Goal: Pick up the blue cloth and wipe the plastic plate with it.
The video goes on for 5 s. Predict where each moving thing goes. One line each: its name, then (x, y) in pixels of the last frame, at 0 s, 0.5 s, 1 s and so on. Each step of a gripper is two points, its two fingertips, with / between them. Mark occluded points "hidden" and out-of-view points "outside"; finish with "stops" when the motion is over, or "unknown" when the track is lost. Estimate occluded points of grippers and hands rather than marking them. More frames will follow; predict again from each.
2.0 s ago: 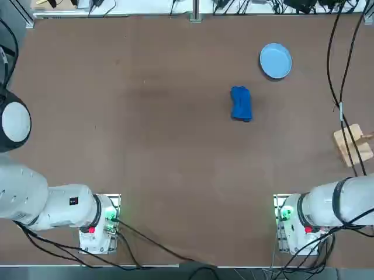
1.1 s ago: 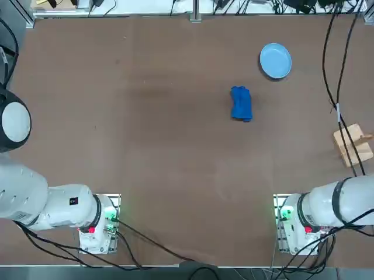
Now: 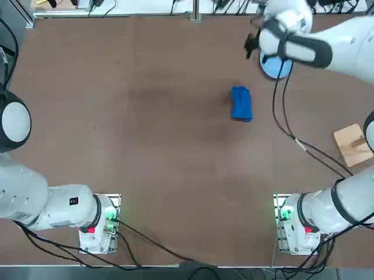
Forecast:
blue cloth: (241, 104) (241, 104) (241, 104) (241, 104) (241, 104) (240, 104) (240, 103) (242, 98) (254, 82) (265, 66) (279, 50)
right gripper: (247, 59)/(264, 63) (236, 81)/(252, 85) (230, 97)/(247, 101) (229, 103)/(246, 107) (230, 105)/(244, 108) (234, 106)/(240, 108) (236, 104)/(238, 106) (240, 96)/(243, 97) (252, 78)/(255, 78) (264, 59)/(266, 60) (280, 38)/(283, 38)

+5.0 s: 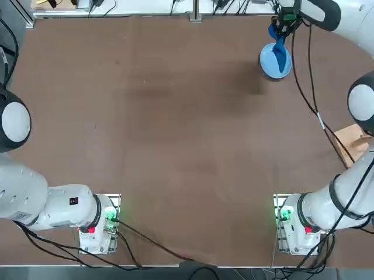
blue cloth: (279, 50) (281, 53) (284, 56) (285, 59) (286, 61) (286, 62) (285, 62) (283, 63) (280, 63) (273, 61) (272, 57)
right gripper: (280, 38)/(283, 38) (283, 42)/(286, 43) (286, 46)/(289, 47) (287, 50)/(290, 51) (287, 53)/(290, 54) (286, 55)/(289, 56) (285, 56)/(288, 57) (282, 59)/(285, 60) (277, 60)/(280, 62) (270, 58)/(273, 60) (269, 56)/(272, 57)

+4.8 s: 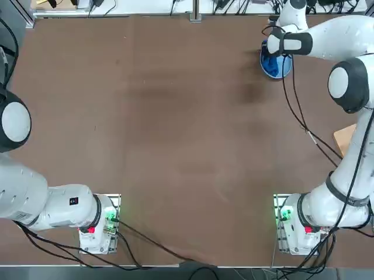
blue cloth: (270, 59) (273, 55) (277, 54) (279, 56) (279, 60) (275, 61) (273, 55) (274, 51) (279, 50) (277, 54) (271, 58)
right gripper: (267, 57)/(270, 58) (271, 55)/(274, 56) (274, 55)/(277, 56) (276, 56)/(279, 57) (276, 58)/(279, 60) (270, 59)/(273, 60) (271, 55)/(274, 56) (273, 51)/(276, 52) (277, 52)/(279, 53) (274, 55)/(277, 56) (267, 58)/(270, 59)

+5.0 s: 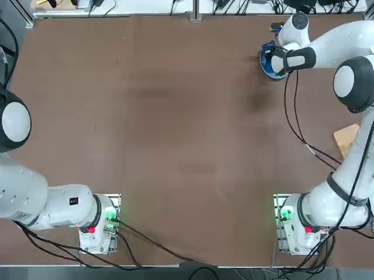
blue cloth: (271, 58) (269, 55) (268, 53) (272, 50) (277, 51) (276, 52) (272, 52) (269, 52) (272, 50) (276, 49) (277, 58)
right gripper: (267, 58)/(270, 59) (266, 56)/(269, 57) (265, 54)/(268, 55) (269, 52)/(271, 54) (273, 53)/(276, 55) (272, 54)/(274, 55) (269, 54)/(271, 55) (265, 54)/(267, 55) (269, 51)/(271, 53) (273, 51)/(275, 52) (272, 57)/(275, 58)

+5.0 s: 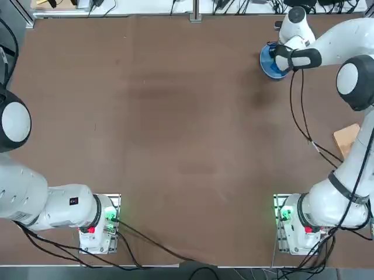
blue cloth: (277, 58) (273, 61) (269, 53) (273, 56) (277, 59) (274, 61) (264, 62) (254, 64) (247, 78) (243, 94) (241, 111)
right gripper: (272, 57)/(275, 58) (268, 57)/(271, 58) (266, 51)/(269, 52) (270, 53)/(273, 55) (273, 56)/(276, 57) (271, 56)/(274, 57) (264, 54)/(266, 55) (256, 53)/(259, 54) (249, 66)/(252, 67) (244, 83)/(247, 83) (242, 101)/(245, 102)

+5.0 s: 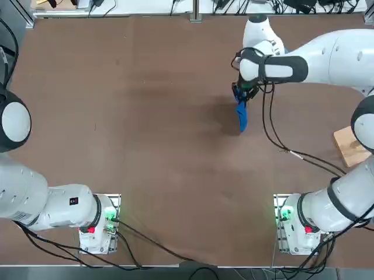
right gripper: (242, 101)/(245, 102) (240, 104)/(247, 106) (240, 97)/(252, 99) (249, 78)/(265, 80) (265, 59)/(282, 60) (280, 41)/(298, 41) (295, 23)/(314, 23) outside outside outside outside

